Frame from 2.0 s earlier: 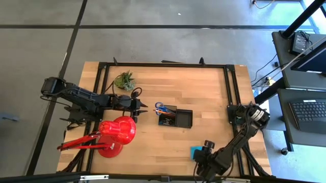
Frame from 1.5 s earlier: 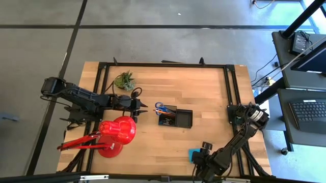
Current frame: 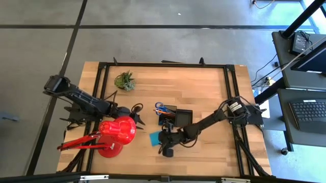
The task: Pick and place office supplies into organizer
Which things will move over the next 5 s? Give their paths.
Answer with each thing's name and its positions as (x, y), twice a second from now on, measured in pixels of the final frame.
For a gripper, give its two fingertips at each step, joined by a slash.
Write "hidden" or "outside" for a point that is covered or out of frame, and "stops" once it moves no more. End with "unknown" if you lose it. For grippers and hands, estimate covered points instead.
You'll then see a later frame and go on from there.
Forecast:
robot's left gripper: (145, 125)/(143, 129) (149, 132)/(147, 135) (153, 134)/(152, 136) (154, 136)/(153, 137) (154, 135)/(154, 135) (156, 133)/(156, 133) (156, 133)/(156, 133) (156, 132)/(156, 132) (156, 133)/(156, 133) (156, 135)/(156, 135) (155, 136)/(155, 136)

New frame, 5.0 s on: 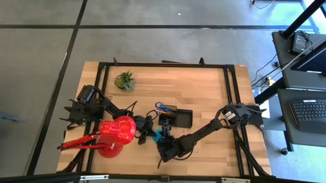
blue sticky note pad: (158, 136) (158, 136) (158, 137) (158, 137) (158, 136) (158, 136) (159, 137) (170, 134) (181, 124) (183, 121) (183, 119)
robot's left gripper: (155, 136)/(155, 136) (155, 136)/(155, 136) (155, 136)/(155, 136) (155, 136)/(155, 136) (155, 136)/(155, 136) (155, 136)/(155, 136) (154, 136)/(154, 137) (149, 127)/(149, 130) (149, 123)/(148, 125) stops
robot's right gripper: (161, 138)/(161, 132) (160, 138)/(159, 132) (157, 136)/(156, 131) (157, 140)/(157, 134) (157, 139)/(156, 134) (157, 139)/(156, 138) (157, 138)/(157, 138) (168, 135)/(168, 135) (181, 126)/(181, 125) (182, 121)/(182, 121) (181, 119)/(181, 119)

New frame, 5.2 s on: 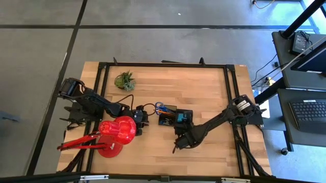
robot's left gripper: (148, 123)/(148, 125) (148, 123)/(148, 125) (148, 123)/(148, 125) (148, 123)/(147, 126) (146, 116)/(146, 119) (139, 101)/(139, 103) (130, 90)/(130, 92) (125, 90)/(125, 92) (127, 91)/(128, 93) (128, 93)/(128, 95) (128, 95)/(128, 96)
robot's right gripper: (182, 119)/(182, 119) (183, 120)/(183, 118) (184, 121)/(184, 117) (187, 123)/(186, 119) (184, 126)/(185, 121) (189, 113)/(189, 108) (201, 99)/(202, 94) (208, 98)/(209, 93) (210, 98)/(210, 94) (206, 99)/(207, 95) (205, 100)/(206, 96)

